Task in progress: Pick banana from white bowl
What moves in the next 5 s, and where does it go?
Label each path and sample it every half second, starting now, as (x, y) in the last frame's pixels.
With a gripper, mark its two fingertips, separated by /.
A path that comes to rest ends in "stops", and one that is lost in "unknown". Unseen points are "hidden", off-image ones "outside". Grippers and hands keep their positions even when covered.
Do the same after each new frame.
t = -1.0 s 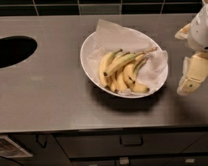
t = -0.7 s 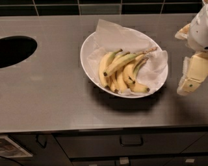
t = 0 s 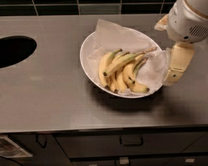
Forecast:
robot gripper: (156, 29)/(166, 84) (128, 30)/(143, 77) (116, 36)/(130, 75) (114, 39)/(127, 72) (117, 42)/(126, 65) (117, 48)/(124, 67) (116, 54)/(124, 72) (115, 55)/(122, 73) (114, 57)/(120, 72) stops

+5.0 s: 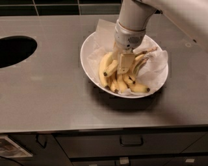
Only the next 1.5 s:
yellow-green banana: (123, 62) (122, 63) (121, 65) (128, 61)
robot gripper: (114, 59)/(120, 74) (115, 61)/(120, 71) (117, 62)/(120, 71) (121, 55)/(125, 67)

